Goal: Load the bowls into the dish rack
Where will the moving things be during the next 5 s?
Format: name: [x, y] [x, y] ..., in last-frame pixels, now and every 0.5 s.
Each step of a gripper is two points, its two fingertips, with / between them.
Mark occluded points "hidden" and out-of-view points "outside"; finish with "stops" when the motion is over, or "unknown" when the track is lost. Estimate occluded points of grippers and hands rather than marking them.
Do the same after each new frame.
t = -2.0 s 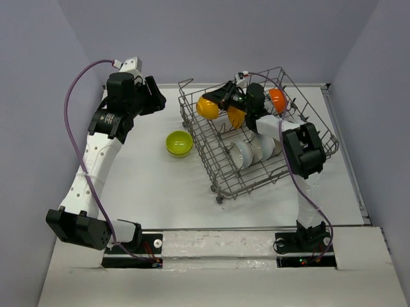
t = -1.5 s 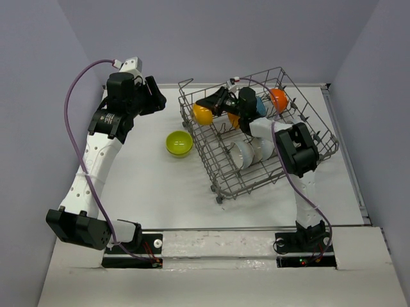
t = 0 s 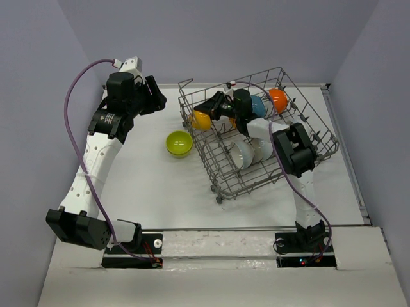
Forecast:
robot's left gripper: [153, 101]/[166, 98] [153, 101]/[167, 98] [154, 100]/[167, 98] [155, 100]/[168, 98] [155, 100]/[168, 98] [155, 101]/[169, 98] [155, 126]/[163, 124] [159, 136]/[165, 134] [162, 138]/[168, 136] [162, 140]/[168, 138] [163, 141]/[168, 140]
robot's right gripper: [195, 108]/[196, 110] [198, 106]/[201, 109] [201, 108]/[205, 111] [201, 105]/[209, 109] [202, 103]/[212, 107] [205, 99]/[216, 103] [228, 60]/[244, 63] [207, 54]/[226, 51] [206, 63]/[225, 59] stops

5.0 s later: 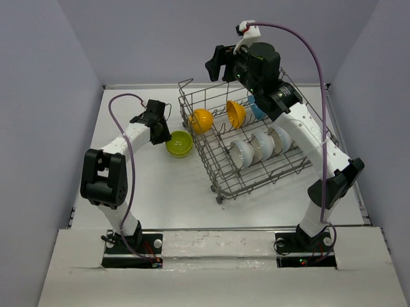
lime green bowl: [179, 143] [179, 143] [179, 141] [176, 128] [165, 121] [161, 123] [160, 125] [160, 125] [160, 125] [162, 125] [164, 124]
robot's left gripper: [163, 141]/[168, 140] [166, 142]/[168, 141] [166, 142]/[166, 142] [163, 129]/[163, 129] [152, 122]/[152, 122] [146, 126]/[146, 126] [144, 127]/[144, 127] [145, 128]/[145, 128] [144, 127]/[144, 127] [146, 127]/[146, 127] [140, 123]/[150, 121]
robot's right gripper: [206, 63]/[225, 59] [206, 63]/[226, 59] [207, 63]/[227, 58] [201, 73]/[219, 62] [168, 136]/[175, 113] [164, 146]/[167, 128] [157, 152]/[158, 138] [154, 144]/[155, 134] [154, 145]/[154, 137] [155, 142]/[155, 139] [155, 141]/[155, 139]

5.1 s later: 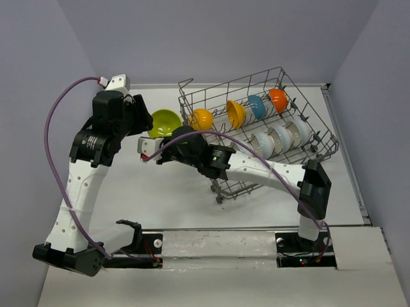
lime green bowl: [165, 124] [189, 97] [272, 47] [245, 82] [236, 102] [227, 109] [219, 116] [213, 123] [209, 129] [210, 130] [211, 136]
robot's left gripper: [137, 120]/[152, 118] [130, 107]/[147, 103] [132, 105]/[149, 101] [138, 106]/[155, 102] [140, 105]/[156, 101] stops
robot's right gripper: [156, 141]/[156, 139] [177, 107]/[178, 105] [253, 51]/[255, 51] [240, 78]/[240, 78] [234, 97]/[234, 97] [221, 104]/[221, 105] [210, 110]/[210, 110] [205, 117]/[206, 118] [202, 122]/[203, 123] [203, 124]/[203, 125] [203, 127]/[204, 128]

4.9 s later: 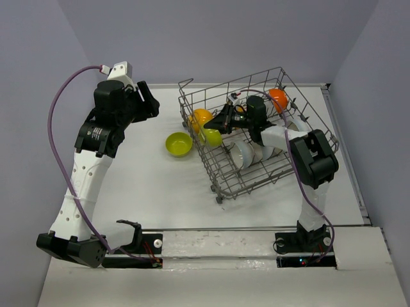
lime green bowl: [211, 135] [212, 139] [212, 140] [214, 139] [216, 138] [218, 139] [215, 146] stops
robot's left gripper: [142, 106]/[158, 103] [142, 106]/[158, 103] [143, 106]/[159, 103] [143, 106]/[159, 103] [143, 106]/[159, 103] [143, 106]/[159, 103] [143, 106]/[159, 103] [144, 109]/[160, 106] [146, 121]/[160, 117] [150, 127]/[164, 122] [149, 127]/[163, 122]
robot's right gripper: [203, 127]/[204, 128] [204, 131]/[204, 132] [204, 130]/[206, 132] [208, 126]/[212, 128] [213, 125]/[217, 126] [216, 124]/[220, 126] [220, 126]/[226, 128] [221, 121]/[228, 123] [233, 96]/[242, 96] [226, 112]/[229, 112] [211, 129]/[212, 129]

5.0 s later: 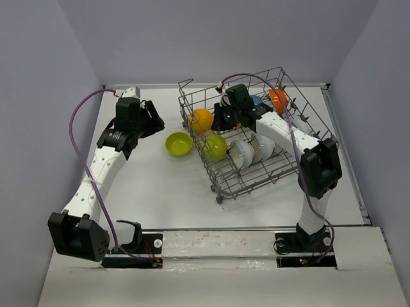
lime green bowl: [214, 147] [214, 147] [214, 148] [217, 153] [221, 161] [224, 167] [225, 171] [227, 173] stops
robot's left gripper: [149, 127]/[163, 122] [148, 127]/[161, 122] [147, 127]/[160, 121] [147, 126]/[160, 120] [147, 126]/[160, 121] [147, 126]/[160, 121] [148, 127]/[161, 122] [148, 127]/[161, 122] [148, 127]/[161, 122] [148, 128]/[161, 123] [149, 135]/[161, 130]
robot's right gripper: [211, 129]/[212, 129] [209, 132]/[209, 132] [209, 134]/[209, 134] [209, 141]/[209, 141] [213, 148]/[213, 148] [216, 153]/[216, 153] [218, 157]/[218, 157] [220, 159]/[220, 159] [221, 160]/[221, 160] [219, 160]/[224, 158] [218, 128]/[227, 126]

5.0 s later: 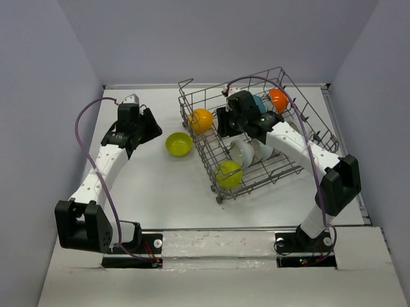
lime green bowl: [179, 145] [179, 145] [179, 145] [179, 145] [179, 144] [178, 144] [177, 141] [175, 142] [171, 142] stops
robot's left gripper: [149, 135]/[161, 130] [154, 143]/[164, 139] [158, 140]/[165, 136] [162, 141]/[169, 139] [163, 143]/[168, 141] [164, 142]/[167, 141] [166, 142]/[166, 142] [164, 140]/[164, 140] [160, 142]/[160, 142] stops
robot's right gripper: [218, 131]/[227, 128] [197, 101]/[206, 97] [185, 114]/[194, 110] [183, 116]/[192, 112] [183, 120]/[192, 115] [182, 123]/[191, 118] [183, 127]/[191, 122] [180, 134]/[187, 126] [175, 151]/[178, 141] [170, 151]/[172, 143] [165, 162]/[167, 153]

